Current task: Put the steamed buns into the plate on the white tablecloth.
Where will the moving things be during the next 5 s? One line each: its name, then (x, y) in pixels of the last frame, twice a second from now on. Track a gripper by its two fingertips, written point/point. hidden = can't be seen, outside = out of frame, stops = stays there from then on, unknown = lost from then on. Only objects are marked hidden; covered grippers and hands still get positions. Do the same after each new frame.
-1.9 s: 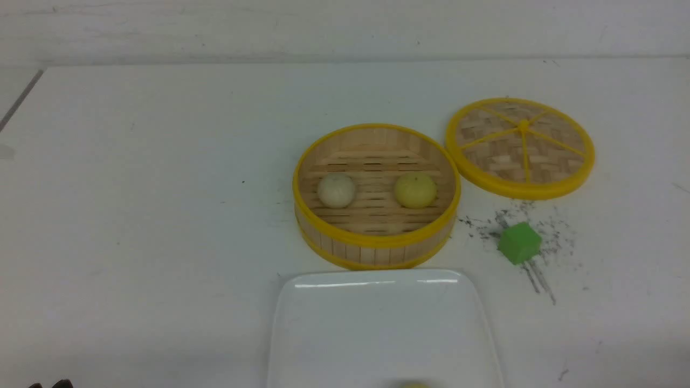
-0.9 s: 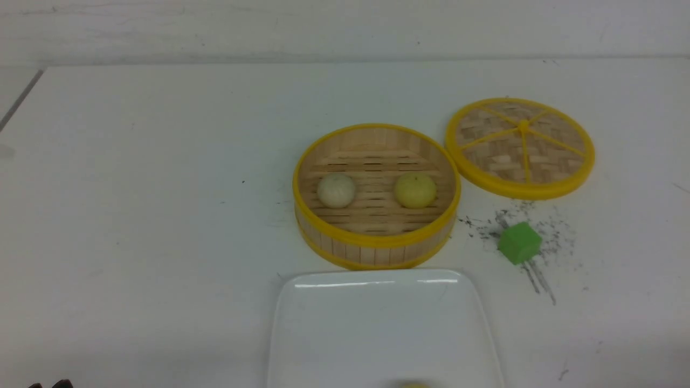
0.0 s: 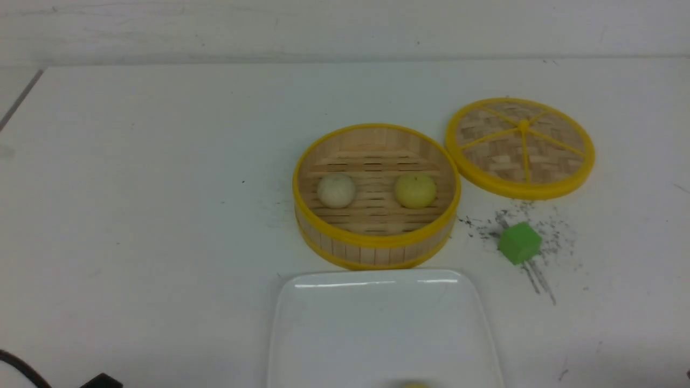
yellow steamed bun: (415, 190) (415, 190) (415, 190) (415, 190) (417, 189) (432, 182) (464, 191) (437, 332) (416, 353) (412, 357) (412, 357)
robot's left gripper: outside/(106, 387) (73, 351)/(75, 345) outside outside outside outside outside (129, 383)/(143, 375) (129, 375)/(145, 366) (140, 285)/(161, 274) (293, 200)/(320, 193)
robot's right gripper: outside outside outside (497, 255)/(502, 253) (404, 187)/(433, 173) (409, 192)/(422, 185) (474, 161)/(477, 160) (419, 329)/(425, 323) (392, 348)/(430, 318) (596, 234)/(597, 233) outside

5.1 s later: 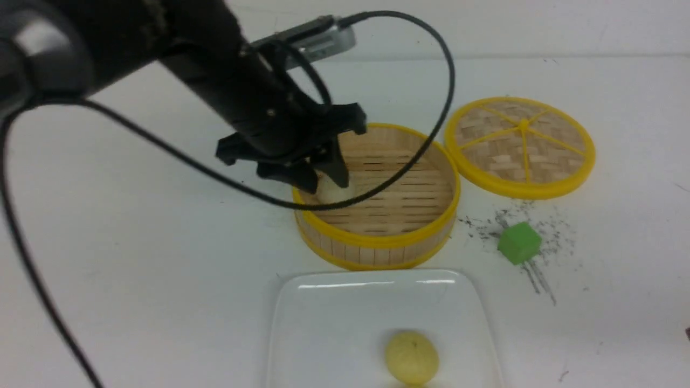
white steamed bun: (336, 190) (336, 190) (347, 139) (361, 76) (366, 197) (363, 298) (363, 338) stops
robot's left gripper: (313, 189)/(342, 183) (326, 158)/(359, 162) (329, 186)/(343, 188) (360, 68)/(363, 68) (355, 292)/(359, 294) (345, 300)/(384, 317) (366, 179)/(403, 193) (381, 179)/(383, 179) stops
robot's right gripper: outside (687, 331)/(688, 330) (683, 331)/(685, 330) (680, 333)/(683, 332) (680, 334)/(684, 331) (680, 334)/(685, 331) outside outside outside outside outside

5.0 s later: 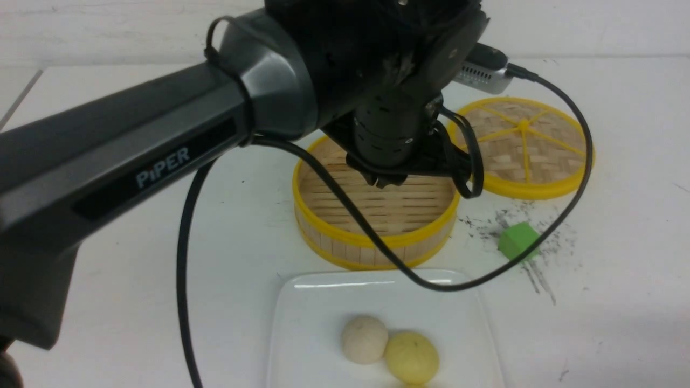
robot's left gripper: (378, 176)/(382, 177) (398, 97)/(403, 100) (264, 123)/(269, 126) (121, 282)/(126, 283) (148, 303)/(153, 304) (57, 287)/(63, 288) (97, 330)/(98, 330) (111, 267)/(113, 267) (119, 322)/(123, 322) (36, 385)/(42, 385) outside

